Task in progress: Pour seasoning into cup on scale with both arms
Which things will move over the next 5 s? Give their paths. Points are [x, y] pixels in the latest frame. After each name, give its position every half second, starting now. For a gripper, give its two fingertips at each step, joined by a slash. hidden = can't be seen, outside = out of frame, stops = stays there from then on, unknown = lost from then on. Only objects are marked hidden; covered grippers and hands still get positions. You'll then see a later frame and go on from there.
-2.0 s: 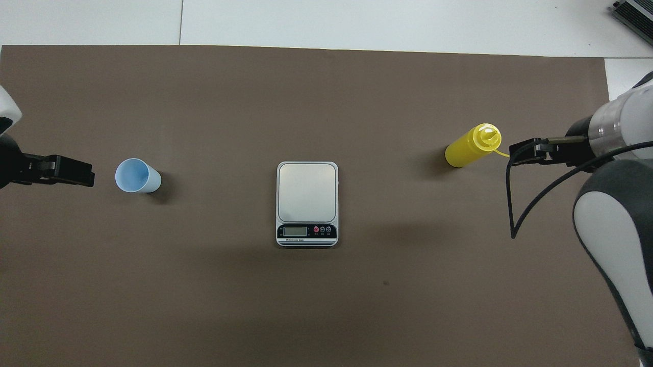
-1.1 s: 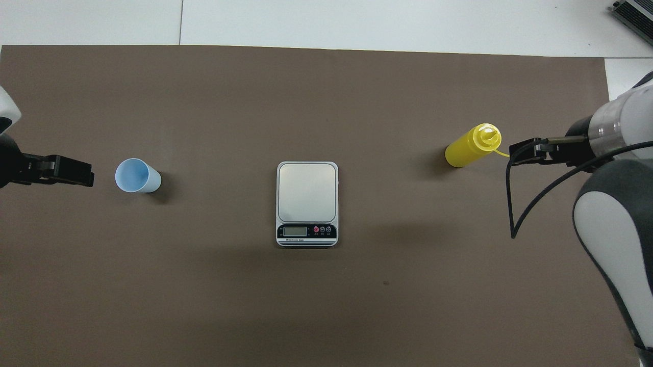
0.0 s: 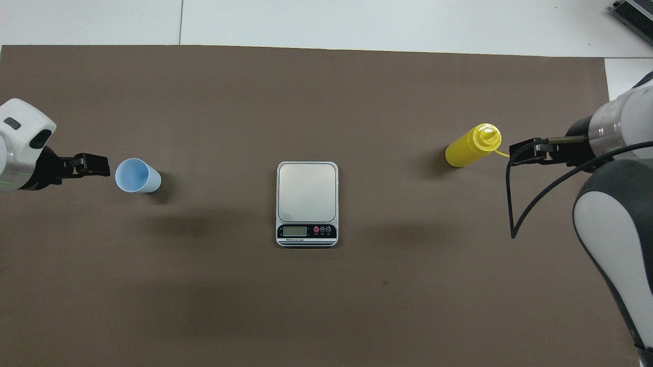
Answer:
light blue cup: [138, 176] [138, 176] [138, 176] [138, 176] [136, 169] [135, 148] [173, 138] [237, 149] [287, 163] [301, 167] [302, 168]
robot's left gripper: [105, 168]/[60, 177] [119, 161]/[82, 175] [130, 166]/[95, 183] [134, 169]/[103, 184] [129, 175]/[126, 176] [112, 149]/[110, 150] [154, 139]/[152, 140] [231, 154]/[229, 155] [273, 167]/[271, 167] [287, 169]/[286, 170] [289, 170]/[287, 170]

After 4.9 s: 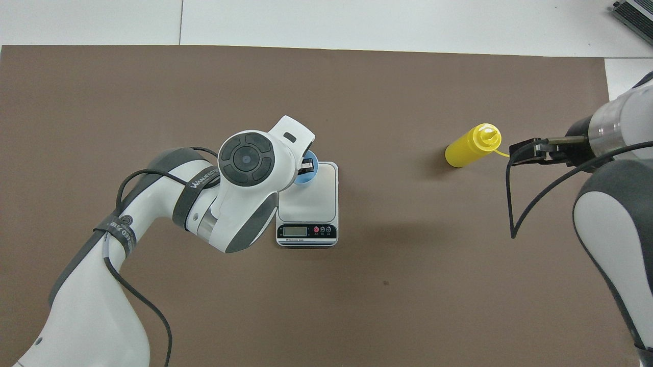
robot's left gripper: [288, 170]/[287, 170] [289, 170]/[287, 170] [294, 169]/[283, 172] [285, 156]/[247, 165] [226, 147]/[181, 155] [149, 157]/[96, 156] [93, 170]/[35, 165] [76, 176]/[17, 167] [71, 170]/[13, 172] stops

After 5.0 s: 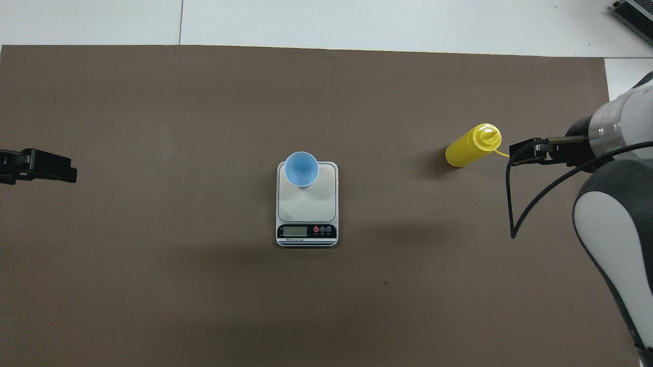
robot's right gripper: [567, 159]/[515, 159] [567, 159]/[515, 159] [567, 160]/[515, 160] [571, 161]/[519, 160] [605, 165]/[555, 155] [605, 170]/[562, 143] [596, 156]/[567, 121] [580, 153]/[560, 116] [543, 157]/[531, 120] [511, 166]/[504, 129] [499, 174]/[492, 136]

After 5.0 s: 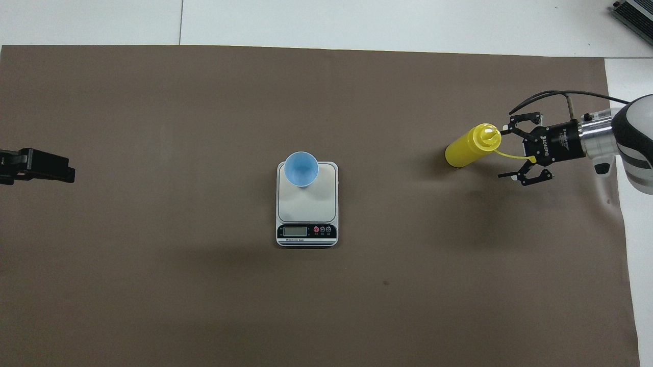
yellow squeeze bottle: [472, 146] [472, 146] [472, 145] [442, 117] [386, 96] [347, 84] [334, 79] [319, 82] stops
robot's right gripper: [498, 174]/[492, 137] [484, 166]/[479, 129] [472, 158]/[469, 133] [439, 129]/[441, 104] [377, 105]/[381, 80] [353, 91]/[354, 65] [329, 94]/[325, 70] [321, 95]/[309, 77] [319, 95]/[303, 82] stops

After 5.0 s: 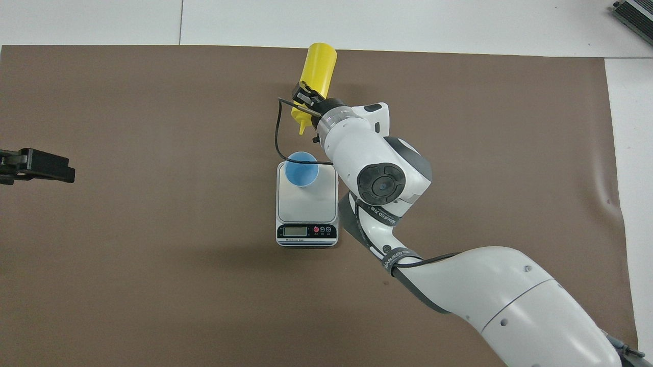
yellow squeeze bottle: [314, 84] [342, 56] [369, 60] [401, 74] [410, 79] [461, 104] [475, 147] [473, 167] [471, 173] [469, 176] [466, 181]
robot's right gripper: [320, 94]/[302, 83] [346, 69]/[330, 53] [369, 74]/[359, 51] [407, 87]/[400, 60] [453, 110]/[451, 81] [466, 138]/[466, 111] [469, 167]/[469, 142] [470, 179]/[470, 156] [467, 184]/[468, 163] [481, 192]/[483, 152] [520, 197]/[511, 156]

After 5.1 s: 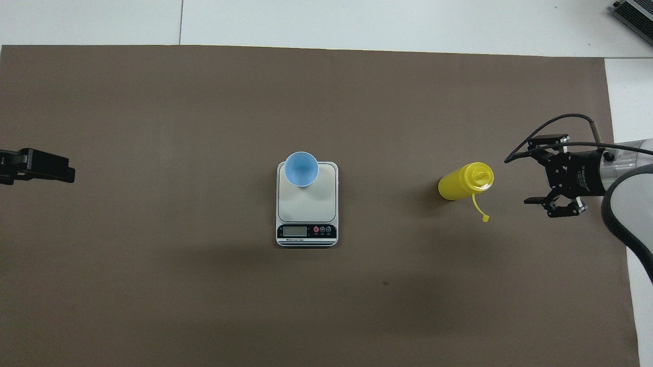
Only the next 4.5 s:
robot's right gripper: [525, 198]/[514, 157] [535, 212]/[510, 177] [574, 220]/[534, 195] [588, 192]/[536, 175] [564, 179]/[507, 169] [570, 178]/[514, 176] [581, 178]/[525, 174] [570, 172]/[514, 171] [581, 172]/[525, 169] [581, 173]/[525, 169]

